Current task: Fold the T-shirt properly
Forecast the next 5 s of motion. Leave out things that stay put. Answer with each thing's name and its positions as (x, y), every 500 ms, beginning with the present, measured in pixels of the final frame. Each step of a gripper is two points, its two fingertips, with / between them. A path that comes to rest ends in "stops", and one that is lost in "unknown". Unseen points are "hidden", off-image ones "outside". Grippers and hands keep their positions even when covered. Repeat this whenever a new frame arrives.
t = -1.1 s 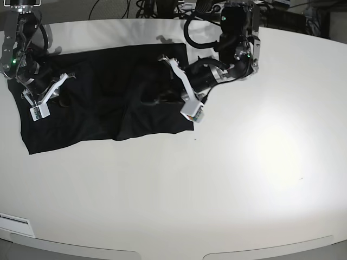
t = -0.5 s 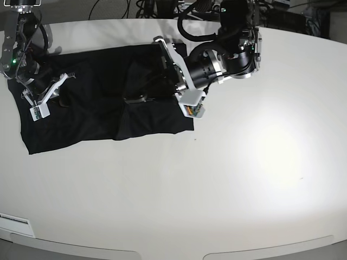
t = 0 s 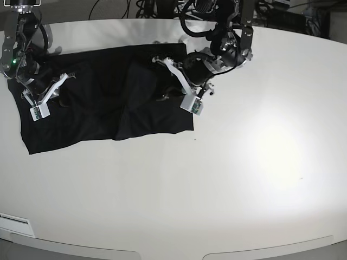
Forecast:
black T-shirt: (101, 96) (100, 98) (99, 100) (101, 97) (119, 95) (124, 93) (128, 90) (79, 98) (66, 105) (100, 106) (112, 102)
robot's left gripper: (156, 105)/(155, 105) (115, 86)/(115, 86) (141, 105)/(141, 104) (152, 104)/(152, 104) (173, 97)/(173, 97) (174, 95)/(174, 94) (174, 94)/(174, 93) (211, 116)/(208, 115) (211, 112)/(209, 112) (211, 113)/(208, 113) (208, 118)/(206, 116)
robot's right gripper: (76, 98)/(73, 99) (76, 98)/(73, 99) (77, 98)/(74, 99) (34, 134)/(17, 137) (47, 104)/(36, 102) (80, 106)/(70, 108) (77, 107)/(76, 107) (34, 121)/(32, 121) (27, 140)/(25, 141) (78, 134)/(76, 136) (151, 83)/(137, 104)

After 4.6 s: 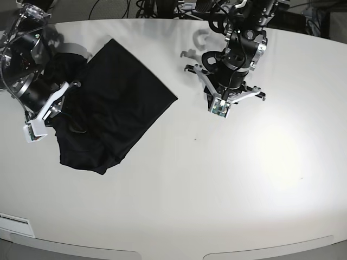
black T-shirt: (106, 106) (113, 102) (120, 97) (120, 97) (123, 93) (121, 90) (120, 87) (125, 96) (132, 107) (137, 114) (137, 114)
robot's left gripper: (211, 114)/(208, 113) (210, 119)/(208, 118) (191, 122)/(190, 121) (130, 85)/(130, 85) (165, 103)/(164, 103) (156, 129)/(156, 129) (143, 54)/(143, 53) (162, 108)/(162, 108) (177, 150)/(177, 150) (197, 131)/(197, 130) (227, 42)/(226, 42)
robot's right gripper: (86, 133)/(84, 134) (148, 84)/(136, 107) (140, 123)/(139, 123) (132, 157)/(131, 158) (103, 135)/(102, 136) (73, 139)/(72, 139) (70, 134)/(70, 134) (80, 103)/(79, 103) (78, 105)/(78, 105) (62, 92)/(62, 93) (52, 37)/(51, 37)

